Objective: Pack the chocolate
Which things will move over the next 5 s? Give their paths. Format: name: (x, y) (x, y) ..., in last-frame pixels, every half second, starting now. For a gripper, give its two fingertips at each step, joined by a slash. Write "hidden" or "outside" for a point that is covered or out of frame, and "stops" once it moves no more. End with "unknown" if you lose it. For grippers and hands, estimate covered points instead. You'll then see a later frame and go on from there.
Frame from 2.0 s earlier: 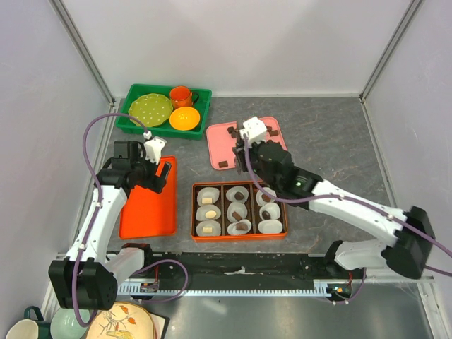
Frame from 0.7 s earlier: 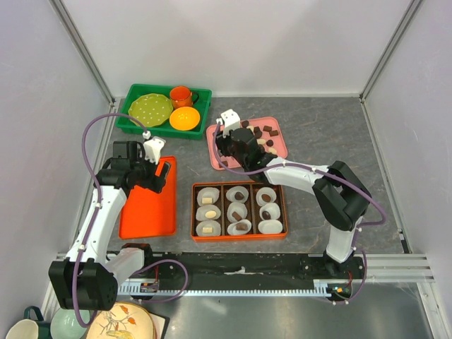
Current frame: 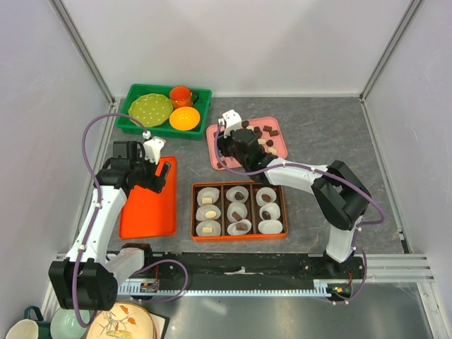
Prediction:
brown rectangular chocolate piece: (221, 165) (220, 165) (224, 162) (228, 160) (242, 169) (272, 198) (277, 220) (275, 226) (270, 226) stops
metal tongs: (222, 143) (219, 142) (222, 141) (225, 141) (240, 149) (276, 174) (278, 192) (275, 198) (274, 198) (291, 178) (312, 152)
robot's right gripper: (216, 141)/(226, 135) (215, 137)/(225, 132) (214, 143)/(224, 137) (216, 144)/(223, 140) (230, 133)/(237, 130) (270, 172)/(277, 169) (274, 197)/(281, 194) (269, 200)/(275, 197) (268, 199)/(277, 195) (279, 184)/(285, 182) (312, 152)/(319, 152)

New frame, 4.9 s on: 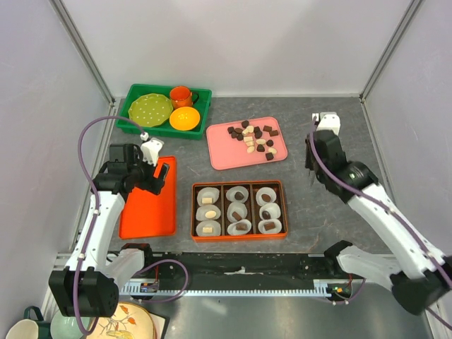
metal tongs: (312, 154) (311, 145) (310, 147) (315, 151) (321, 153) stops
flat orange box lid: (149, 197) (149, 197) (149, 197) (149, 197) (149, 197) (149, 197) (149, 197) (153, 193) (156, 182) (158, 173) (176, 168)
robot's left gripper: (142, 173)/(163, 183) (144, 172)/(164, 183) (147, 176)/(167, 186) (152, 180)/(171, 190) (158, 180)/(176, 192) (164, 182)/(181, 194) (171, 190)/(179, 196) (176, 193)/(176, 193) (168, 190)/(168, 190) (166, 187)/(166, 187) (178, 186)/(178, 186)
robot's right gripper: (310, 153)/(317, 153) (303, 134)/(309, 134) (308, 150)/(313, 150) (308, 150)/(323, 149) (310, 149)/(330, 148) (317, 98)/(340, 104) (303, 121)/(323, 124) (293, 120)/(312, 121) (264, 140)/(282, 131) (237, 173)/(247, 150) (230, 190)/(237, 163)

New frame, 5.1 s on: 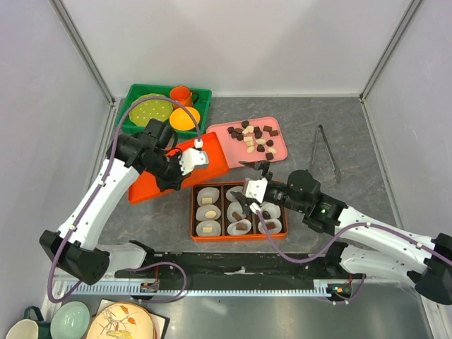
flat orange box lid: (178, 167) (183, 170) (188, 172) (194, 175) (199, 182) (204, 191) (211, 207) (218, 209) (220, 210) (221, 213) (222, 215)
robot's left gripper: (180, 188)/(180, 188) (189, 194)/(189, 194) (191, 196)/(191, 196) (188, 196)/(188, 196) (161, 130)/(177, 157) (113, 106)/(148, 123) (103, 106)/(141, 120) (143, 125)/(169, 145) (152, 139)/(175, 161) (160, 157)/(178, 178) (164, 180)/(178, 199)
robot's right gripper: (231, 191)/(237, 164) (229, 204)/(230, 179) (225, 196)/(224, 178) (220, 187)/(220, 184) (223, 192)/(222, 189) (229, 186)/(230, 182) (241, 214)/(242, 211) (246, 204)/(248, 203) (249, 204)/(251, 203) (250, 206)/(255, 206) (252, 206)/(259, 206)

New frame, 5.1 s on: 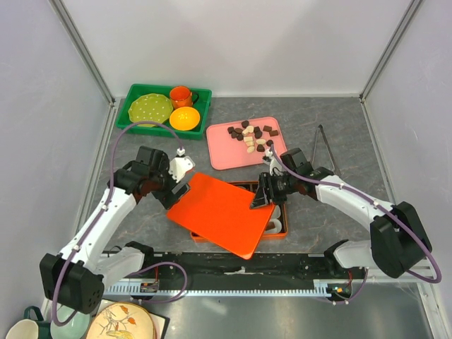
flat orange box lid: (222, 215) (225, 206) (225, 201) (226, 194) (227, 189) (228, 189) (228, 189) (229, 188) (233, 185) (238, 185) (239, 185)
robot's left gripper: (163, 181)/(178, 200) (154, 176)/(168, 192) (157, 171)/(169, 187) (162, 163)/(174, 177) (170, 170)/(180, 184) (169, 172)/(179, 186) (170, 173)/(180, 187) (174, 176)/(183, 191) (176, 180)/(185, 195) stops
robot's right gripper: (252, 207)/(259, 206) (259, 206)/(277, 205) (270, 187)/(288, 186) (296, 193)/(298, 193) (290, 176)/(293, 177) (277, 142)/(280, 143) (227, 143)/(230, 143) (216, 150)/(218, 150) (215, 162)/(216, 162) (221, 168)/(222, 168) (227, 160)/(238, 159)

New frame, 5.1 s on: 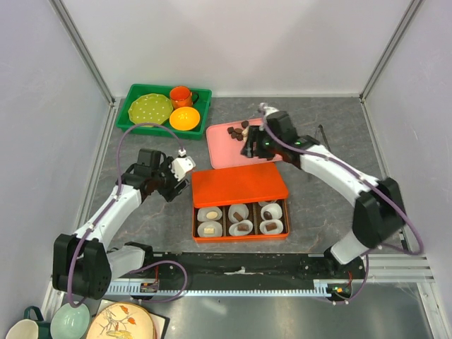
flat orange box lid: (239, 185) (239, 185) (238, 185) (238, 185) (236, 184) (235, 186) (239, 196) (240, 206) stops
robot's right gripper: (243, 152)/(255, 152) (286, 183)/(294, 189) (279, 192)/(283, 200) (278, 193)/(280, 197) (278, 192)/(279, 195) (275, 202)/(276, 203) (280, 215)/(282, 217) (282, 228)/(284, 231) (281, 233)/(294, 246) (293, 220)/(300, 224) (300, 229)/(300, 229)

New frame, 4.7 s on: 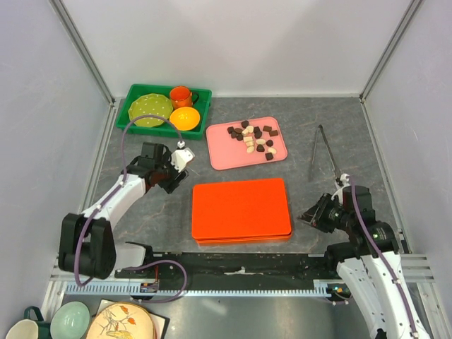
robot's left gripper: (168, 173)/(178, 185) (177, 178)/(186, 190) (183, 187)/(191, 199) (182, 187)/(190, 200) (177, 189)/(186, 201) (171, 168)/(184, 186) (187, 202)/(187, 230) (194, 213)/(189, 239) (199, 215)/(194, 240) (200, 211)/(196, 234) (199, 209)/(196, 232)
robot's right gripper: (298, 217)/(300, 218) (299, 231)/(299, 231) (294, 227)/(294, 227) (285, 224)/(285, 224) (293, 213)/(293, 213) (271, 149)/(271, 149) (246, 155)/(246, 155) (235, 163)/(235, 163) (232, 165)/(232, 165) (229, 174)/(229, 174) (230, 176)/(230, 176)

